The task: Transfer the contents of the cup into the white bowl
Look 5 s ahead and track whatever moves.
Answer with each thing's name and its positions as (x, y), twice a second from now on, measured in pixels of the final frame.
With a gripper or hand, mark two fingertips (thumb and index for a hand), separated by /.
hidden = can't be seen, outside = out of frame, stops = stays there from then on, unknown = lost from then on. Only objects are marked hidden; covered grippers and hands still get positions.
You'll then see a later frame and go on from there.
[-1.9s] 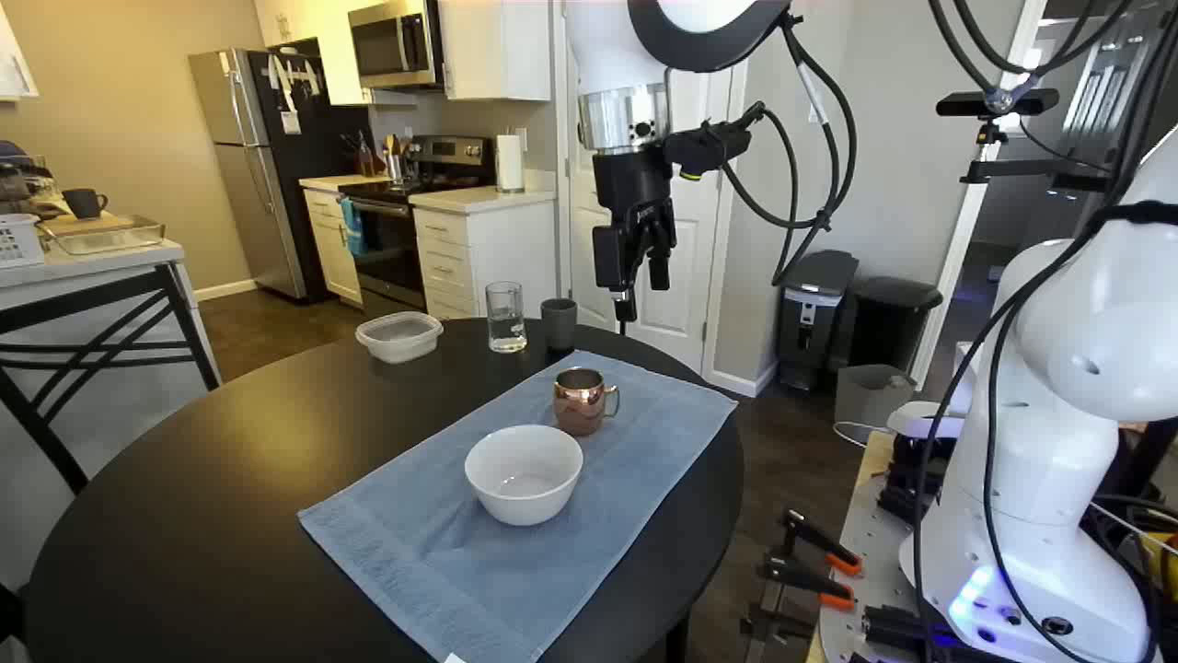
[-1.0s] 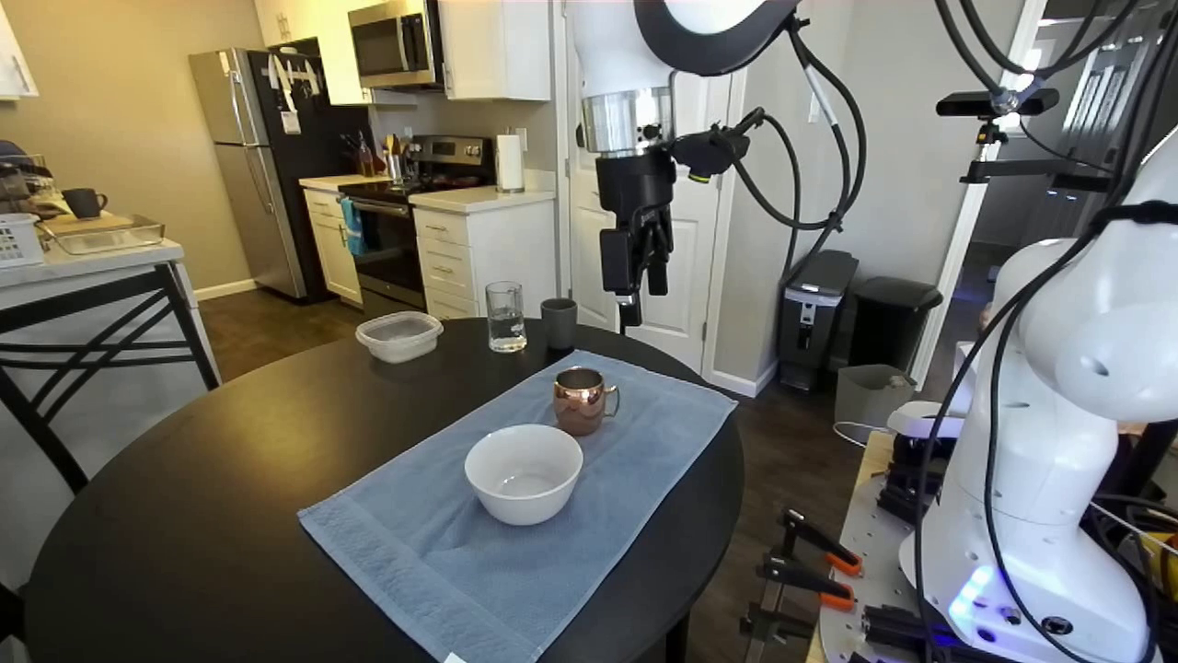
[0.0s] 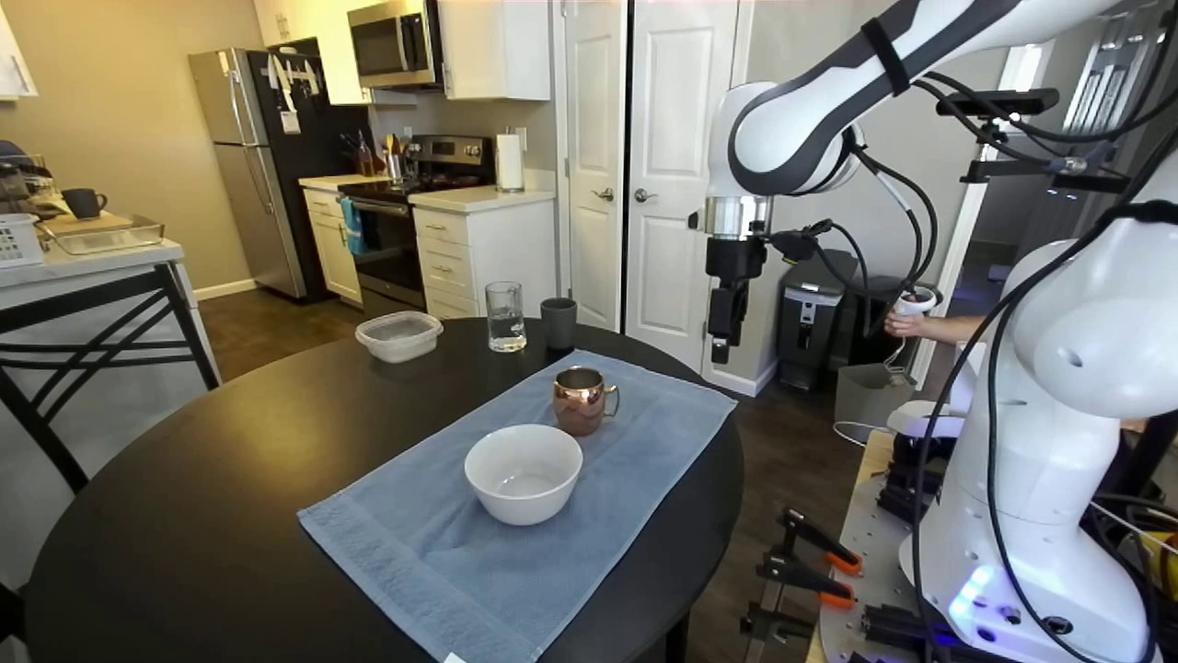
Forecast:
white VR controller: (913, 308) (1002, 284) (981, 317) (968, 352) (965, 353) (968, 339) (963, 336) (950, 331) (917, 324) hidden hidden
human hand: (900, 317)/(887, 319) (994, 288)/(985, 290) (970, 324)/(955, 326) (955, 353)/(941, 355) (956, 350)/(941, 354) (960, 339)/(947, 343) (955, 339)/(940, 342) (942, 338)/(925, 338) (911, 333)/(895, 330) outside outside
gripper: (732, 347)/(720, 363) (726, 342)/(707, 353) (722, 343)/(710, 356) (691, 351)/(693, 371) (659, 345)/(667, 376) (669, 352)/(677, 384) (651, 351)/(655, 383) (645, 386)/(649, 420) (644, 412)/(650, 441) (653, 388)/(657, 413) (653, 389)/(657, 414)

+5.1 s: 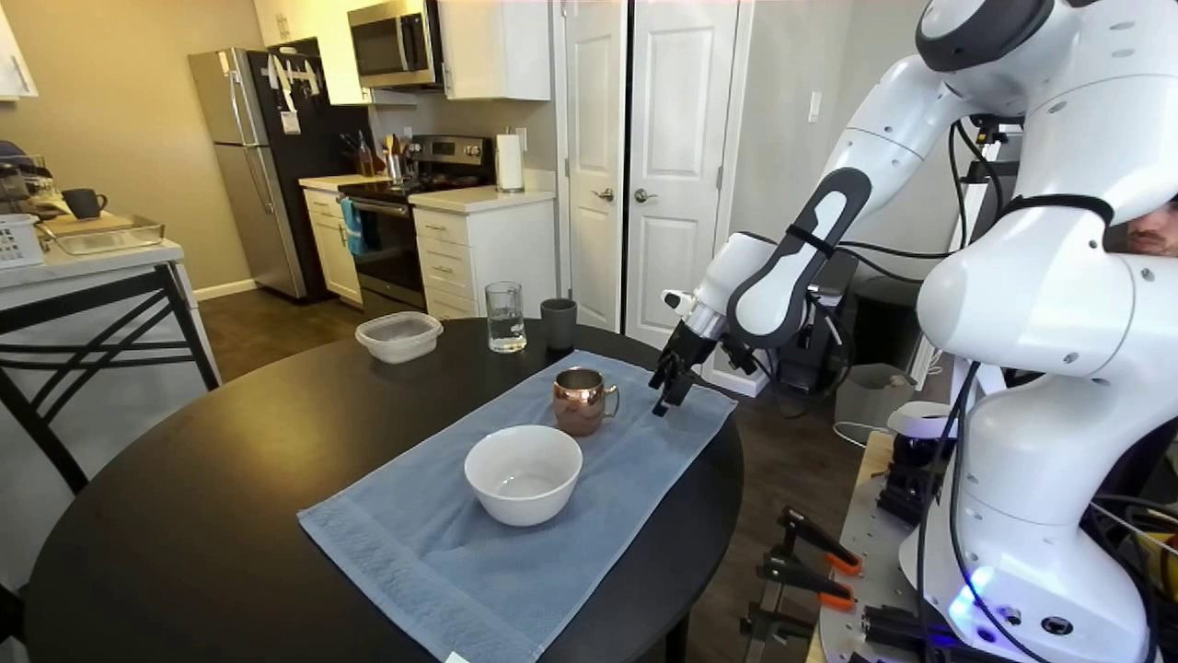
gripper: (653, 388)/(657, 413) (634, 389)/(642, 413) (626, 383)/(633, 405) (620, 377)/(629, 400) (616, 390)/(630, 413) (615, 395)/(626, 411) (607, 388)/(617, 404) (606, 385)/(618, 407) (608, 396)/(613, 404) stops

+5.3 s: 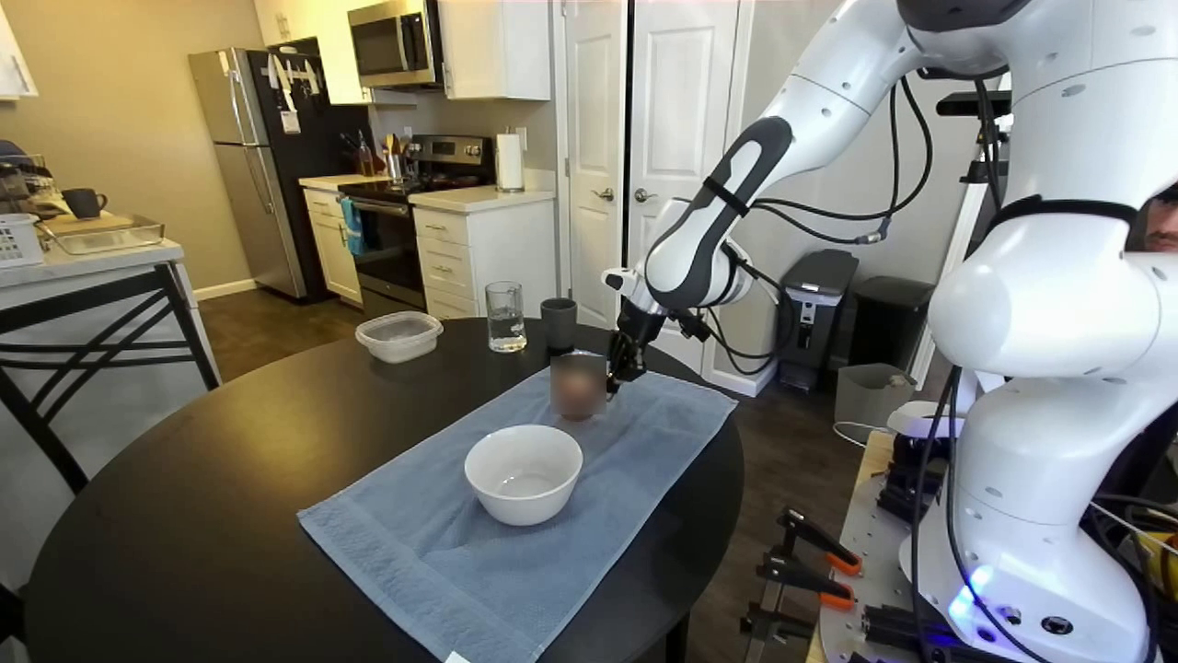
copper mug: (580, 385) (574, 365) (556, 323) (541, 287) (541, 290) (543, 276) (499, 260) (451, 252) (435, 280) (428, 278) (422, 229)
bunch of green grapes: hidden hidden hidden (539, 289) (539, 292) (542, 278) (499, 262) (452, 256) (437, 282) (430, 282) (424, 234)
human hand: outside outside outside (952, 311)/(941, 315) outside (959, 302)/(946, 304) (977, 317)/(965, 320) (994, 331)/(985, 335) outside outside outside
gripper: (609, 389)/(610, 391) (601, 372)/(602, 375) (584, 339)/(584, 343) (567, 291)/(568, 294) (568, 298)/(568, 301) (571, 291)/(571, 295) (536, 214)/(536, 218) (472, 263)/(474, 267) (457, 284)/(459, 288) (456, 273)/(458, 277) (449, 223)/(452, 228)

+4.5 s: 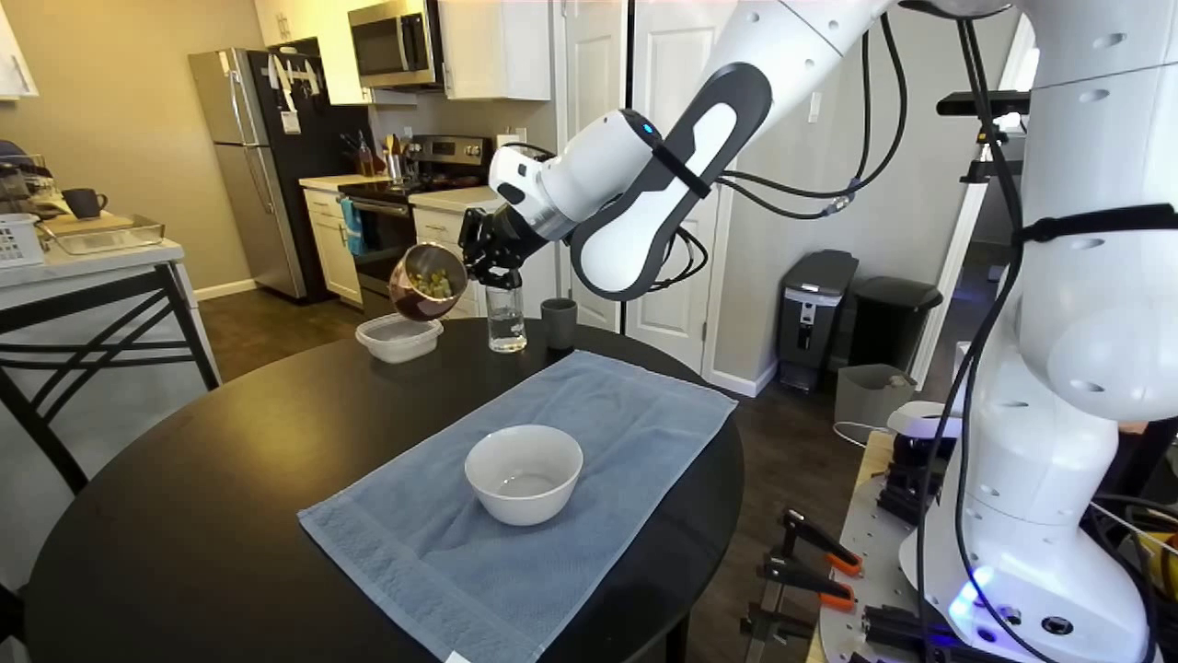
copper mug: (429, 282) (422, 232) (415, 182) (408, 230) (421, 312) (459, 345) (509, 333) (509, 287) (467, 226) (439, 227) (431, 254)
bunch of green grapes: (431, 285) (425, 237) (418, 189) (411, 237) (426, 317) (463, 346) (511, 333) (509, 288) (467, 229) (441, 234) (435, 263)
gripper: (456, 275)/(458, 280) (450, 226)/(453, 230) (440, 172)/(442, 177) (435, 205)/(437, 210) (458, 308)/(460, 312) (479, 339)/(483, 343) (538, 322)/(542, 324) (522, 261)/(526, 263) (475, 206)/(479, 209) (443, 165)/(448, 170) (467, 282)/(471, 286)

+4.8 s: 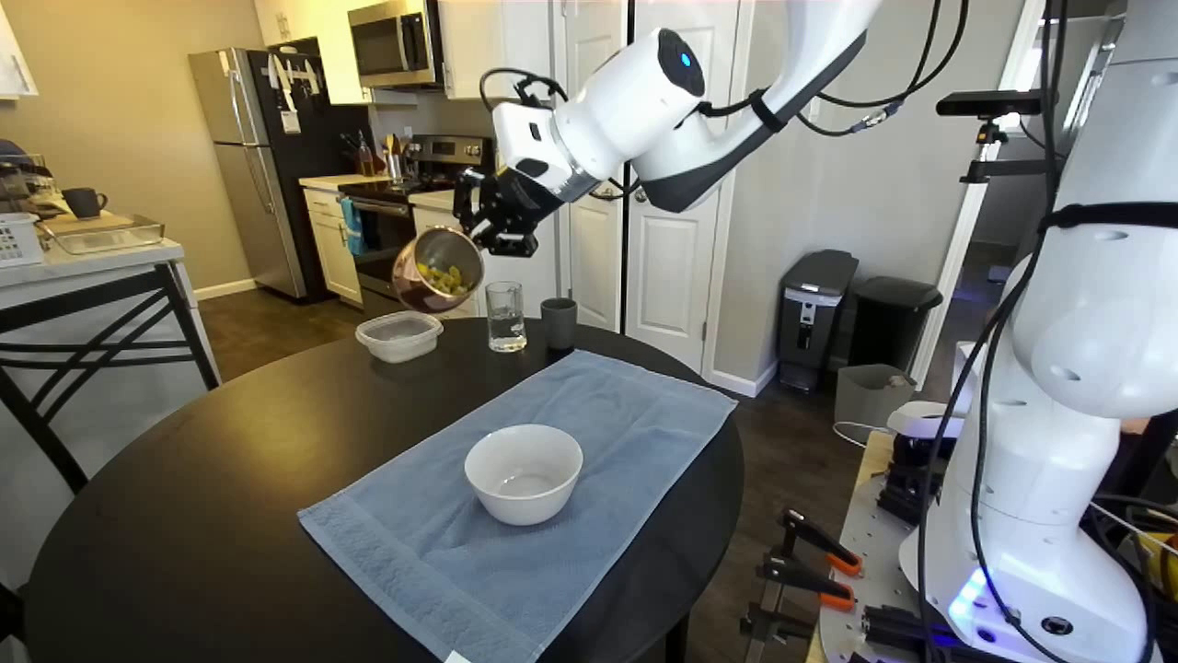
copper mug: (438, 271) (421, 228) (408, 193) (417, 207) (422, 217) (410, 215) (440, 280) (453, 289) (460, 296) (464, 321) (473, 341)
bunch of green grapes: (442, 280) (424, 238) (410, 204) (419, 218) (424, 227) (415, 223) (445, 287) (458, 295) (466, 303) (473, 328) (485, 349)
gripper: (455, 245)/(459, 249) (462, 265)/(466, 269) (433, 182)/(436, 187) (469, 283)/(473, 287) (442, 190)/(445, 195) (427, 181)/(431, 186) (459, 242)/(463, 246) (472, 253)/(475, 257) (475, 253)/(479, 257) (469, 267)/(473, 270) (470, 285)/(474, 287)

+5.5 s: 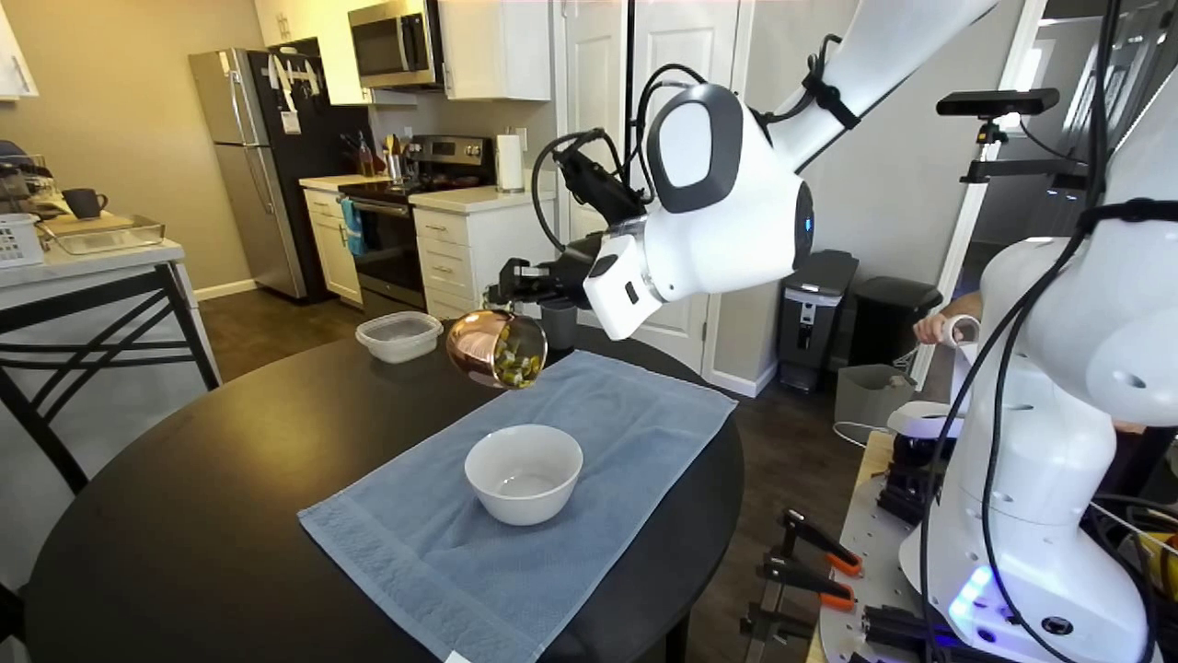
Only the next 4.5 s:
copper mug: (497, 348) (525, 345) (526, 341) (519, 339) (502, 350) (486, 361) (491, 354) (514, 336) (518, 318) (522, 300)
bunch of green grapes: (512, 359) (538, 356) (539, 352) (532, 350) (515, 363) (499, 374) (505, 367) (528, 349) (533, 334) (537, 320)
white VR controller: (957, 331) (951, 336) (952, 346) (953, 355) hidden hidden hidden hidden hidden hidden
human hand: (941, 320)/(930, 335) (934, 324)/(923, 340) (934, 334)/(923, 350) (937, 344)/(926, 359) (947, 342)/(936, 356) (958, 339)/(947, 352) (967, 323)/(958, 335) stops
gripper: (490, 295)/(494, 296) (519, 297)/(523, 297) (521, 288)/(525, 288) (511, 292)/(515, 292) (483, 298)/(487, 298) (476, 313)/(480, 313) (476, 299)/(480, 299) (506, 286)/(510, 285) (514, 271)/(518, 270) (514, 252)/(518, 251)

